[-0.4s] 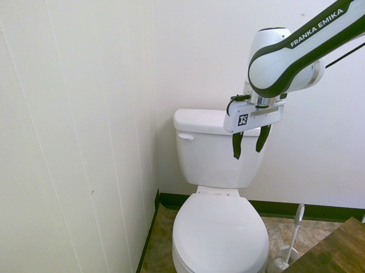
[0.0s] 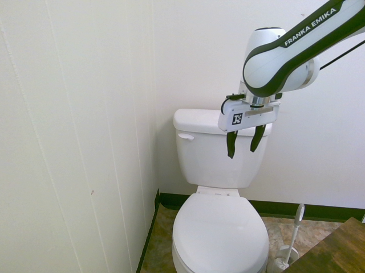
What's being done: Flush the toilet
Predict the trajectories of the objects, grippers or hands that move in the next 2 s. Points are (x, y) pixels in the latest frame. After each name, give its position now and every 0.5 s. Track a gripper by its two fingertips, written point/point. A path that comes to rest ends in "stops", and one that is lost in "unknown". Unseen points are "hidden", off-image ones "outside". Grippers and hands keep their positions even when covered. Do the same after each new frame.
robot gripper: (232, 158)/(253, 151) (193, 145)/(216, 141) (174, 136)/(196, 135) (177, 134)/(191, 133) (180, 132)/(187, 132)

